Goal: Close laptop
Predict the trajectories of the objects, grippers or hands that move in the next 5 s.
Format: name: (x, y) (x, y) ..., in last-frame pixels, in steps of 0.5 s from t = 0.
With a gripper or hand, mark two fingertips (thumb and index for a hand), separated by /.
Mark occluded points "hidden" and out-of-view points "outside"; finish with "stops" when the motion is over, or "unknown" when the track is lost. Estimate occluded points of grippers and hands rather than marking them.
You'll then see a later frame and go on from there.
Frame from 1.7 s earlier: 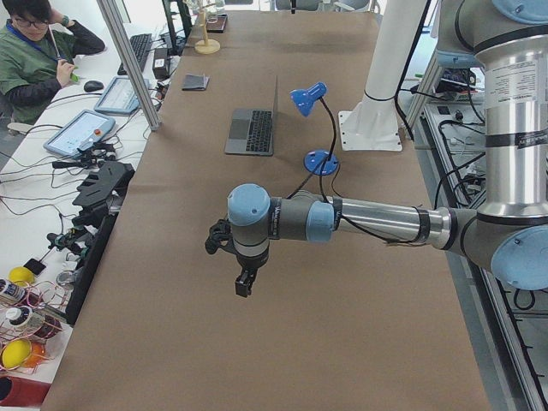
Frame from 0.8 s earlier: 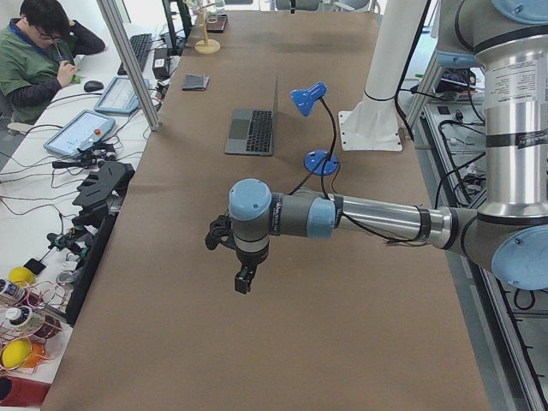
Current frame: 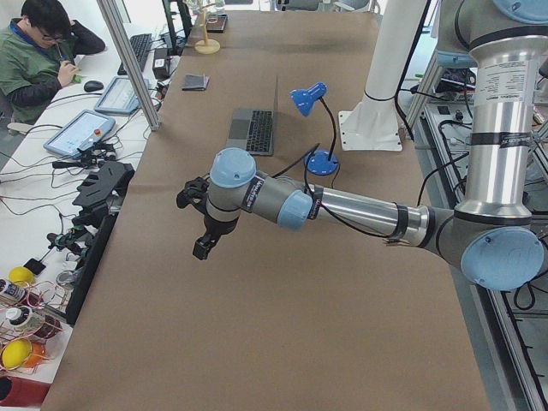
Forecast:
robot's left gripper: (204, 256)/(225, 233) (194, 244)/(216, 222) (208, 217)/(227, 194) (224, 196)/(237, 172) (249, 170)/(257, 149) (272, 145)/(272, 144) (281, 133)/(281, 133) (281, 124)/(281, 124) (280, 123)/(280, 123) stops
robot's right gripper: (281, 7)/(277, 0) (280, 6)/(275, 2) (279, 7)/(275, 4) (280, 19)/(278, 17) (289, 32)/(289, 31) (299, 40)/(299, 40) (303, 52)/(303, 52) (302, 65)/(302, 65) (299, 73)/(299, 73) (290, 75)/(290, 75) (283, 76)/(283, 76)

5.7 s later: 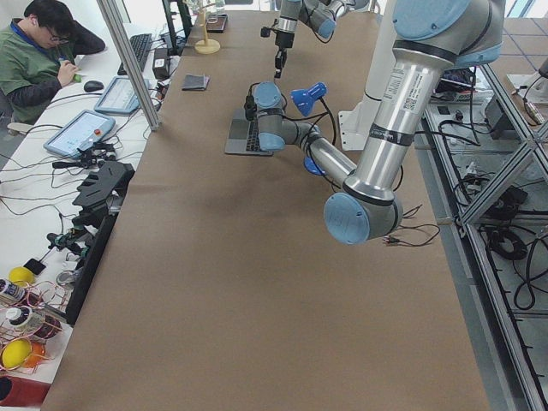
robot's left gripper: (279, 118)/(279, 118) (275, 119)/(275, 119) (263, 121)/(263, 121) (251, 122)/(251, 122) (241, 124)/(241, 124) (233, 131)/(233, 131) (229, 139)/(229, 139) (230, 145)/(230, 145) (231, 144)/(231, 144) (230, 143)/(230, 141) (217, 169)/(224, 152)
robot's right gripper: (276, 75)/(276, 75) (267, 76)/(267, 76) (260, 78)/(260, 78) (257, 80)/(257, 80) (253, 84)/(253, 84) (249, 89)/(249, 89) (244, 95)/(244, 95) (242, 100)/(242, 100) (241, 99)/(241, 99) (239, 87)/(240, 86) (245, 64)/(247, 58)

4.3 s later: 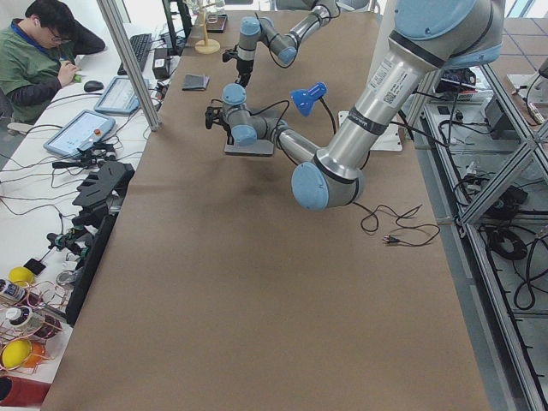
robot's left gripper: (231, 141)/(231, 141) (223, 156)/(226, 145) (209, 198)/(221, 178) (204, 252)/(220, 229) (215, 296)/(233, 269) (227, 306)/(243, 278) (236, 300)/(247, 270) (239, 292)/(250, 263) (240, 292)/(252, 263) (243, 294)/(254, 265) (249, 299)/(259, 269)
robot's right gripper: (239, 92)/(239, 92) (241, 73)/(243, 69) (256, 43)/(257, 34) (272, 14)/(270, 5) (287, 2)/outside (291, 4)/outside (290, 6)/outside (290, 6)/(289, 0) stops

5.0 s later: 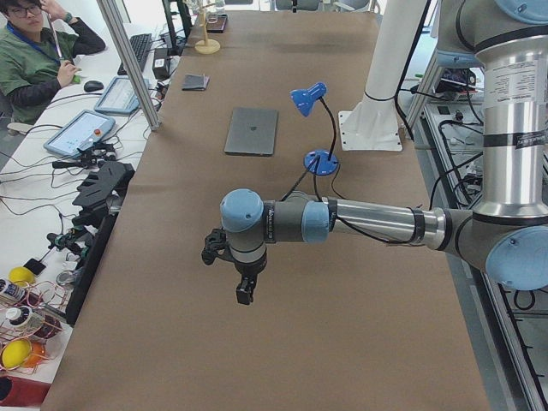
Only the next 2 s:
hand on the left: (45, 10)/(39, 2) (50, 6)/(42, 0) (55, 7)/(50, 1) stops
robot's left gripper: (249, 299)/(259, 269) (262, 307)/(270, 276) (266, 305)/(274, 275) (263, 301)/(272, 270) (262, 298)/(272, 268)

